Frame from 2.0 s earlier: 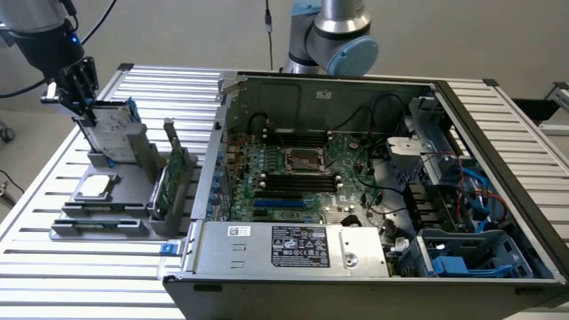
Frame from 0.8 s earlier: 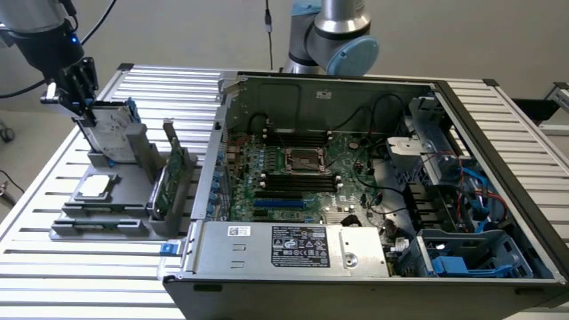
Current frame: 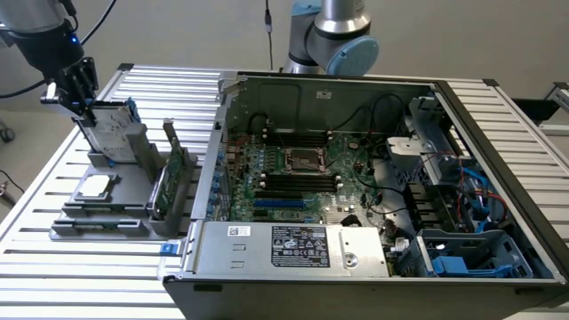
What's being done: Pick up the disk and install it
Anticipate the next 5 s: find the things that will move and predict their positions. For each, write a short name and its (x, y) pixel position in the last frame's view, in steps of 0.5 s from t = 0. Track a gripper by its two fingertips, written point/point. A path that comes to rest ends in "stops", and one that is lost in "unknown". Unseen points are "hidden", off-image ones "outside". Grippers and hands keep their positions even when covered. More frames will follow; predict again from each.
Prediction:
hard drive in blue caddy: (114, 132) (113, 130) (112, 127) (110, 123) (107, 119) (105, 114) stops
gripper: (97, 120)/(93, 128) (97, 119)/(92, 127) (95, 116)/(91, 124) (93, 112)/(88, 120) (90, 106)/(85, 114) (86, 99)/(81, 107) stops

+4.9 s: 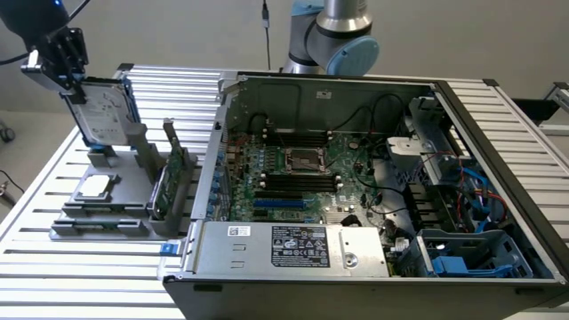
hard drive in blue caddy: (106, 113) (107, 114) (108, 114) (108, 116) (109, 116) (109, 117) (109, 117) (110, 118) (111, 119) (112, 122) (113, 124)
gripper: (88, 98)/(83, 106) (89, 99)/(85, 107) (91, 100)/(86, 108) (92, 101)/(87, 110) (92, 102)/(87, 110) (93, 103)/(88, 111) (93, 104)/(88, 112) (93, 104)/(89, 112) (94, 105)/(89, 113) (95, 108)/(91, 116) (97, 111)/(92, 119)

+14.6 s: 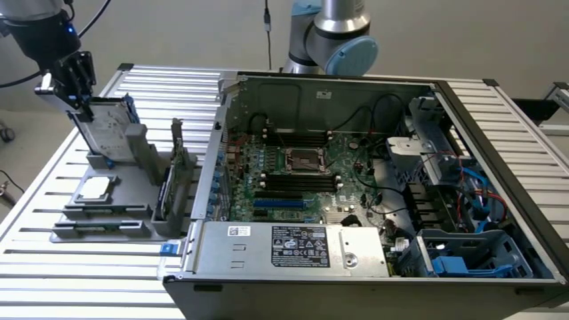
hard drive in blue caddy: (110, 129) (109, 127) (108, 125) (106, 123) (105, 121) (104, 119) (102, 116) (100, 112) (97, 107) (93, 100) (96, 90)
gripper: (94, 116)/(90, 123) (93, 114)/(89, 121) (92, 111)/(87, 119) (91, 109)/(86, 117) (89, 107)/(85, 114) (88, 104)/(83, 112) (86, 101)/(81, 109) (84, 97)/(79, 105) (81, 92)/(76, 100) (76, 84)/(71, 91) (74, 73)/(68, 80)

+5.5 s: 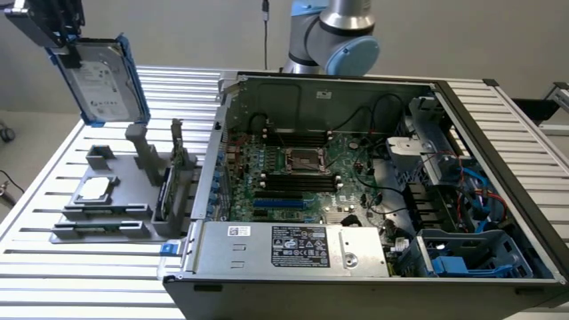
hard drive in blue caddy: (101, 81) (111, 73) (121, 63) (132, 53) (145, 45) (159, 37) (174, 31) (189, 25) (204, 21) (215, 26) (226, 31)
gripper: (84, 64)/(78, 72) (94, 55)/(88, 62) (104, 45)/(99, 52) (116, 34)/(111, 41) (127, 25)/(123, 31) (141, 17)/(136, 24) (155, 11)/(151, 17) (170, 5)/(167, 11) outside/(182, 6) outside/(199, 6) (213, 4)/(211, 11)

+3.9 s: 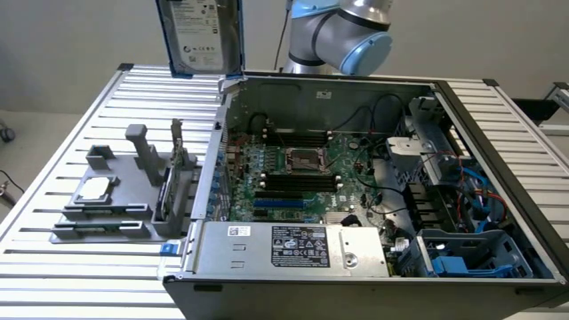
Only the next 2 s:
hard drive in blue caddy: (202, 20) (213, 25) (224, 30) (235, 34) (246, 39)
gripper: (182, 1)/(179, 7) outside/(196, 5) (211, 3)/(209, 9) (217, 10)/(216, 17) (227, 20)/(226, 27)

